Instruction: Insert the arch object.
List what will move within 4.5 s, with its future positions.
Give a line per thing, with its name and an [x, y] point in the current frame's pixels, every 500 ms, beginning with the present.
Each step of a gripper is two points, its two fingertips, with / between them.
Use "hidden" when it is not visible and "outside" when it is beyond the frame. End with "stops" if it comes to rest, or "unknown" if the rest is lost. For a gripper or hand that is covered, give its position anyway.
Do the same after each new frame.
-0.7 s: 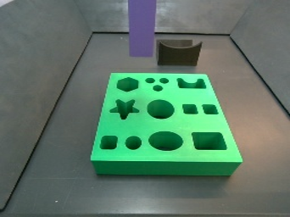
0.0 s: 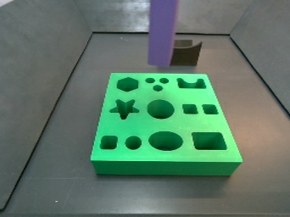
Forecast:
purple arch block: [163, 26] [176, 28] [189, 30] [197, 34] [205, 37] [204, 42] [199, 49] [193, 58] [193, 67] [195, 72]
robot gripper: outside outside [208, 6]/[190, 0] [211, 13]/[198, 6] [215, 22]/[207, 13] [211, 30]/[206, 20] [204, 38]/[200, 28] [196, 48]/[192, 38] [196, 58]/[193, 48] [199, 63]/[196, 53]

